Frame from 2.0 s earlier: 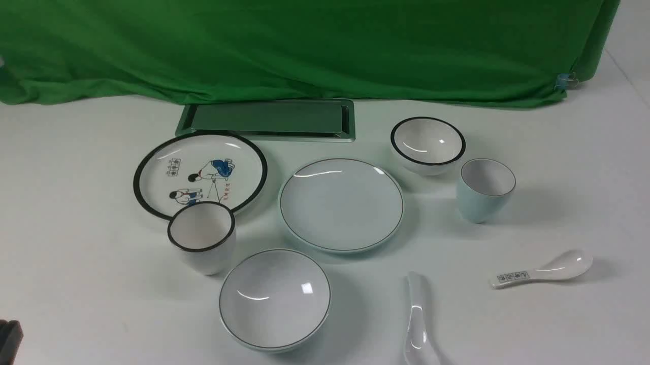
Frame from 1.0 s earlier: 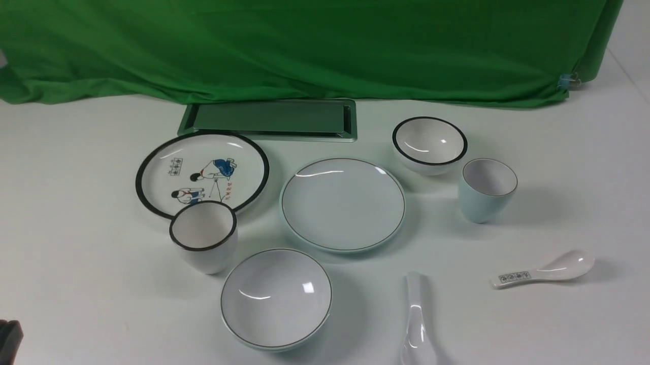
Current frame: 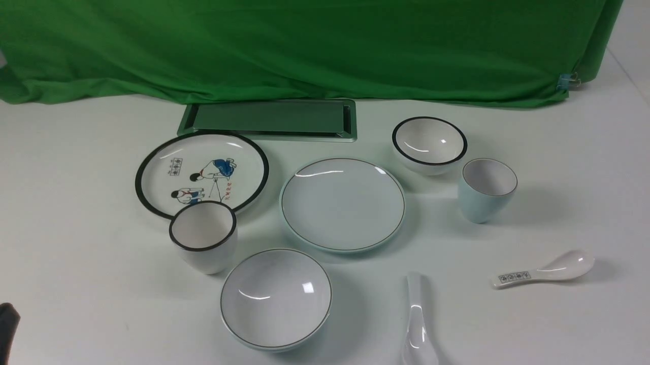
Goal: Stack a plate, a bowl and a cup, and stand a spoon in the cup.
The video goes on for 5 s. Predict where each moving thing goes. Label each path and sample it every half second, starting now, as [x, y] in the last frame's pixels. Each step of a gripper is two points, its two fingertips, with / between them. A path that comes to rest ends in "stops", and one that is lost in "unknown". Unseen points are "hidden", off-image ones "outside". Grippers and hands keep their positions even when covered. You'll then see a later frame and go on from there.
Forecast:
pale blue bowl: [275, 301] [275, 301] [275, 301] [275, 301] [275, 301] [275, 301] [303, 259] [329, 214] [345, 172] [347, 190] [347, 192]
robot's left gripper: [4, 316]/[6, 316] outside outside [106, 267]/[107, 267] [212, 317]/[229, 325] [216, 301]/[260, 311] [249, 300]/[254, 301] [286, 176]/[288, 177] [315, 162]/[316, 162] [310, 165]/[323, 168] [256, 59]/[276, 67]
robot's right gripper: outside outside outside [631, 220]/[632, 219] [545, 267]/[546, 266] [547, 272]/[549, 270] [546, 273]/[549, 270] [553, 265]/[557, 260] [551, 207]/[556, 203] [541, 168]/[556, 159] [497, 165]/[527, 152]

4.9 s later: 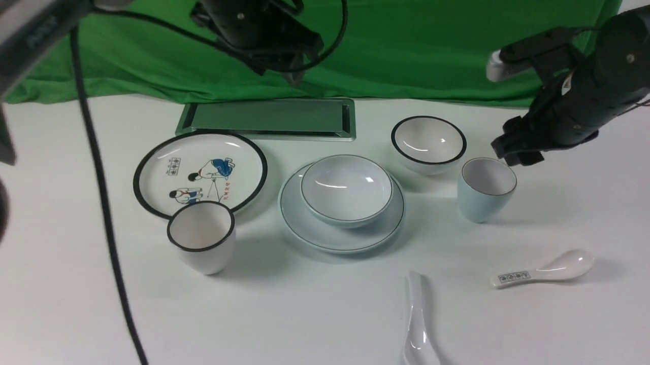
pale blue cup: [486, 190] [481, 177] [392, 148] [356, 169] [347, 173] stops
plain pale ceramic spoon: [417, 325] [417, 325] [417, 325] [417, 325] [417, 325] [417, 325] [417, 325] [430, 333] [426, 146] [369, 109] [355, 132]
robot's left gripper: [271, 69]/[299, 79] [214, 148]/[214, 148] [190, 170]/[190, 170] [192, 167]/[193, 167] [194, 163]/[194, 163] [190, 191]/[191, 192] [207, 208]/[208, 208] [200, 200]/[200, 200] [199, 184]/[200, 184] [203, 162]/[204, 162] [205, 169]/[206, 169]
robot's right gripper: [509, 158]/[541, 144] [489, 186]/[499, 182] [403, 129]/[408, 126] [363, 169]/[367, 167] [371, 136]/[402, 119] [450, 235]/[484, 211] [399, 283]/[436, 268] [391, 304]/[401, 297] [402, 117]/[415, 112] [357, 46]/[370, 44] [345, 102]/[357, 99]

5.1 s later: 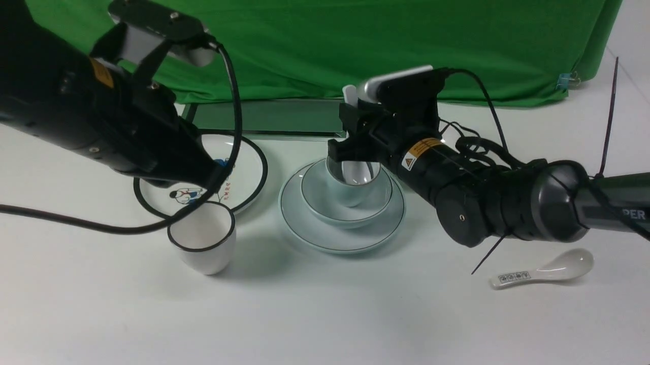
plain pale ceramic spoon: [354, 140] [344, 146] stops
robot's left gripper: [205, 169]/[206, 169] [178, 166]/[178, 166] [50, 239]/[50, 239] outside outside outside outside outside outside [7, 266]/[8, 266] outside
robot's right gripper: [345, 110]/[357, 106] [349, 88]/[371, 82] [478, 61]/[479, 61] outside outside outside outside outside outside stops

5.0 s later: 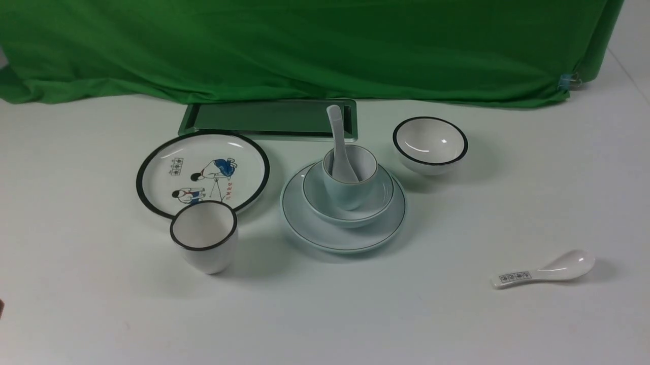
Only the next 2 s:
robot's left gripper: outside [4, 330]/[5, 330] stops

